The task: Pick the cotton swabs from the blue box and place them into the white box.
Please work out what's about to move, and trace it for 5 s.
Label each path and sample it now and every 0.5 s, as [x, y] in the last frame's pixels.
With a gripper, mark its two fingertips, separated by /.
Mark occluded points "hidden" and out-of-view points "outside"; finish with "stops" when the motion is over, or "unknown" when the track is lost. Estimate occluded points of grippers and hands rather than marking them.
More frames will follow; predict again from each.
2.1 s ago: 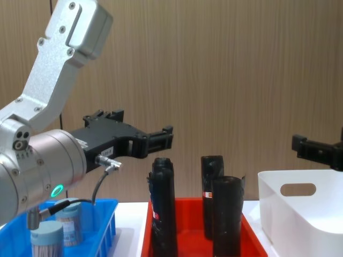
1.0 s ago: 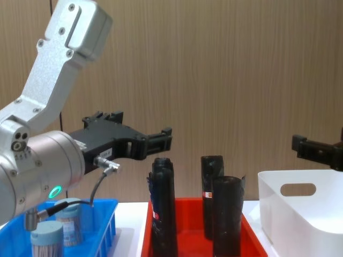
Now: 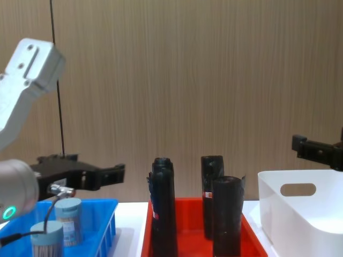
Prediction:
left gripper: [122, 173]/[74, 161] [81, 190]/[31, 187] [60, 207]/[9, 208] [55, 215]/[6, 216] [57, 219]/[9, 218] [62, 225]/[15, 221] [66, 231]/[21, 224] [69, 235]/[26, 226] [64, 238]/[34, 229] [59, 238]/[35, 231] [58, 237]/[35, 231]

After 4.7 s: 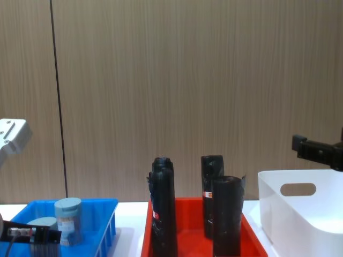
cotton swab jar with blue lid: [44, 244] [44, 243] [47, 236] [65, 222] [82, 207] [110, 198] [140, 196] [162, 197] [171, 195] [173, 194] [173, 194]
left gripper: [58, 237]/[35, 231] [58, 237]/[35, 231] [61, 229]/[38, 223] [78, 216]/[55, 210] [94, 202]/[72, 196] [120, 192]/[100, 186] [146, 190]/[129, 184] [167, 190]/[152, 183] [174, 188]/[160, 182] stops
right gripper: [296, 143]/[342, 135] [296, 143]/[342, 135] [296, 143]/[342, 135] [296, 143]/[342, 135] [296, 143]/[342, 135] [296, 143]/[342, 135] [296, 143]/[342, 135] [296, 143]/[342, 135] [296, 143]/[342, 135] [288, 146]/[335, 137] [263, 160]/[306, 148]

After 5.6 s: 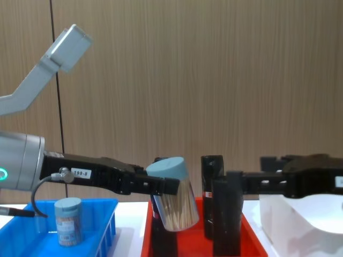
cotton swab jar with blue lid: [174, 194] [174, 194] [174, 194] [174, 194] [174, 194] [174, 194] [173, 194] [170, 193] [193, 182] [222, 168] [252, 154]
left gripper: [177, 187]/[162, 181] [177, 187]/[162, 181] [177, 187]/[162, 181] [177, 187]/[162, 181] [177, 187]/[162, 181] [177, 187]/[162, 181] [177, 187]/[162, 181] [178, 188]/[160, 178] [179, 189]/[158, 177] [179, 189]/[156, 175] [179, 189]/[154, 174]
right gripper: [230, 181]/[264, 164] [197, 195]/[228, 179] [181, 205]/[211, 188] [177, 214]/[207, 196] [171, 216]/[201, 199] [163, 216]/[194, 199] [160, 216]/[183, 202] [159, 213]/[175, 202] [182, 200]/[196, 191] [211, 185]/[224, 177] [240, 170]/[253, 164]

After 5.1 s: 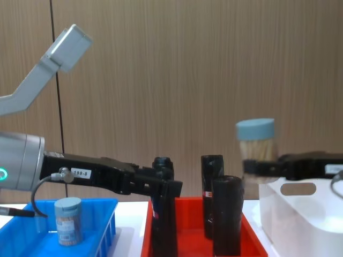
cotton swab jar with blue lid: [258, 151] [285, 153] [312, 155] [327, 206] [330, 231] stops
left gripper: [179, 189]/[154, 173] [179, 189]/[154, 173] [179, 189]/[154, 173] [179, 189]/[154, 173] [179, 189]/[154, 173] [179, 189]/[154, 173] [181, 188]/[152, 171] [183, 181]/[148, 163] [182, 172]/[142, 152] [177, 158]/[134, 137] [173, 145]/[126, 125]
right gripper: [246, 167]/[258, 161] [274, 168]/[286, 163] [301, 170]/[314, 165] [305, 178]/[330, 170] [304, 176]/[335, 167] [303, 172]/[335, 163] [299, 170]/[333, 161] [293, 165]/[332, 155] [292, 155]/[337, 145] [295, 145]/[342, 136] [296, 143]/[342, 135]

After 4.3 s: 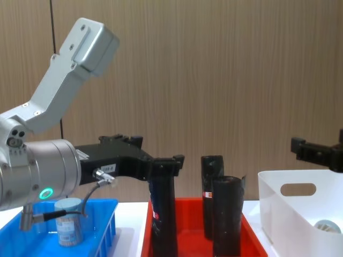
left gripper: [180, 164]/[138, 143] [174, 148]/[128, 127] [172, 142]/[123, 122] [169, 137]/[119, 117] stops
right gripper: [295, 146]/[342, 137] [296, 143]/[342, 135] [296, 143]/[342, 135] [294, 145]/[340, 137] [282, 155]/[325, 145] [270, 164]/[310, 153] [255, 176]/[291, 164] [236, 189]/[268, 176] [227, 191]/[256, 177] [219, 193]/[248, 179] [212, 195]/[240, 181]

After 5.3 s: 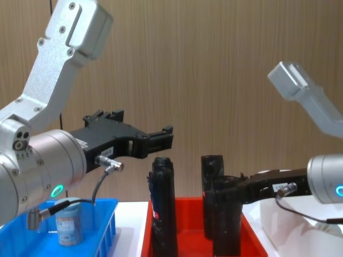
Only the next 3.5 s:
black trash bag roll: [227, 221] [227, 221] [228, 212] [232, 197] [248, 155] [279, 124] [310, 128] [319, 177]
right gripper: [208, 197]/[235, 183] [206, 198]/[223, 186] [209, 185]/[225, 174] [215, 166]/[230, 156] [234, 123]/[250, 114] [266, 93]/[282, 85] [297, 99]/[313, 91] [304, 124]/[332, 116]

